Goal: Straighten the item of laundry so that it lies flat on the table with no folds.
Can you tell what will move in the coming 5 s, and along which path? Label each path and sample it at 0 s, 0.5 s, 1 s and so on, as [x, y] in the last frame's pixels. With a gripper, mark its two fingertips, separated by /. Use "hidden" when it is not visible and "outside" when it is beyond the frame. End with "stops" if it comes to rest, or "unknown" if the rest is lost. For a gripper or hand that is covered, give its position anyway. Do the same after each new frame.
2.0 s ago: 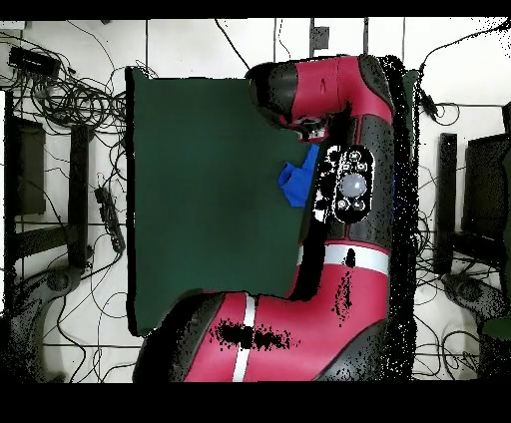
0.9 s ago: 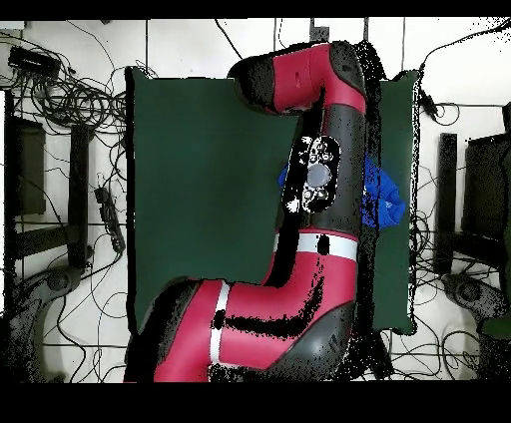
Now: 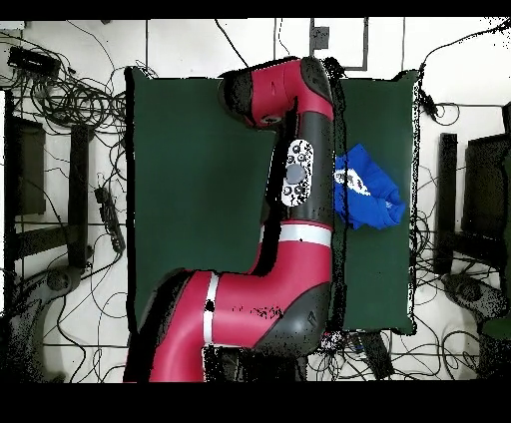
gripper: [306, 118]/[307, 134] [306, 125]/[307, 140] [310, 126]/[311, 141] [318, 124]/[319, 140] [319, 131]/[320, 146] [324, 134]/[324, 149] [320, 133]/[321, 148] [308, 132]/[308, 147] [303, 133]/[304, 148] [302, 132]/[303, 147] [313, 129]/[315, 144]

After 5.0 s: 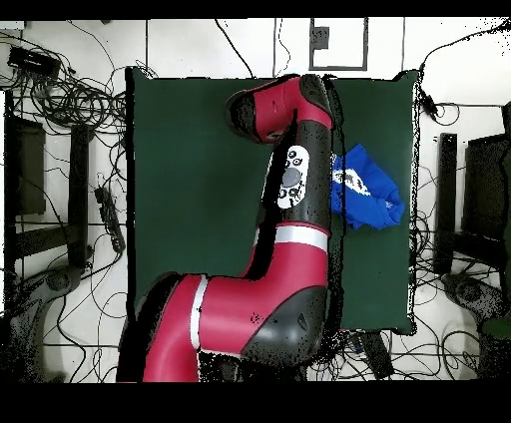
gripper: [313, 129]/[316, 144] [321, 132]/[322, 147] [323, 133]/[324, 148] [323, 136]/[324, 151] [322, 137]/[323, 152] [319, 141]/[320, 156] [316, 142]/[317, 157] [315, 149]/[315, 149] [310, 147]/[310, 147] [307, 145]/[307, 145] [310, 154]/[310, 154]

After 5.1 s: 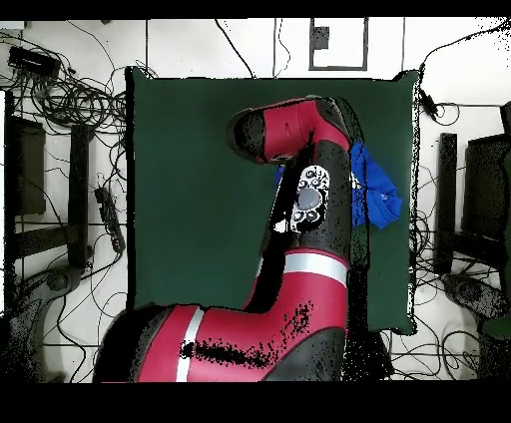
blue printed T-shirt: [341, 187] [341, 189] [339, 190] [332, 189] [323, 188] [325, 188] [326, 189] [327, 190] [322, 191] [314, 192] [313, 192]
gripper: [311, 157]/[311, 157] [310, 179]/[310, 179] [299, 187]/[299, 187] [279, 182]/[279, 182] [268, 187]/[268, 187] [271, 196]/[271, 196] [275, 208]/[275, 208] [277, 213]/[277, 213] [269, 211]/[269, 211] [257, 214]/[257, 214] [255, 206]/[258, 223]

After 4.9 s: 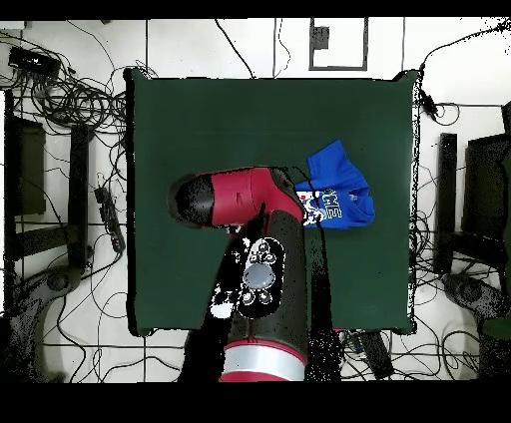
blue printed T-shirt: [313, 192] [312, 192] [312, 192] [312, 192] [312, 192] [312, 192] [312, 192] [312, 192] [314, 192] [316, 192] [327, 187]
gripper: [256, 208]/[257, 221] [254, 206]/[256, 223] [263, 197]/[265, 213] [292, 176]/[294, 193] [301, 176]/[303, 191] [309, 185]/[311, 200] [327, 189]/[329, 203] [342, 188]/[344, 203] [345, 190]/[348, 205] [347, 189]/[349, 204] [362, 180]/[365, 195]

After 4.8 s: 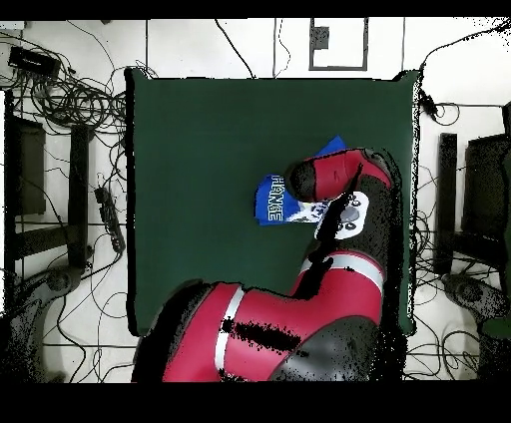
blue printed T-shirt: [320, 190] [338, 183] [350, 180] [352, 181] [349, 181] stops
gripper: [354, 185]/[356, 200] [374, 174]/[378, 188] [382, 171]/[383, 186] [373, 179]/[375, 194] [362, 177]/[364, 192] [356, 176]/[359, 191] [357, 173]/[361, 188] [334, 161]/[341, 176] [320, 171]/[323, 186] [307, 191]/[310, 206] [298, 195]/[301, 210]

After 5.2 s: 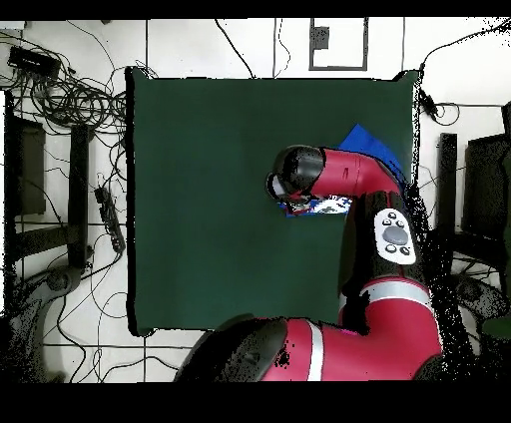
blue printed T-shirt: [347, 180] [347, 180] [347, 180] [348, 180] [354, 179] [358, 180] [352, 185] [327, 194] [304, 200] [300, 201] [286, 204]
gripper: [292, 195]/[295, 210] [281, 201]/[285, 214] [284, 199]/[288, 212] [292, 196]/[295, 204] [306, 191]/[306, 191] [304, 203]/[304, 203] [298, 224]/[298, 224] [267, 225]/[267, 225] [252, 220]/[252, 220] [244, 220]/[244, 220] [224, 221]/[224, 221]

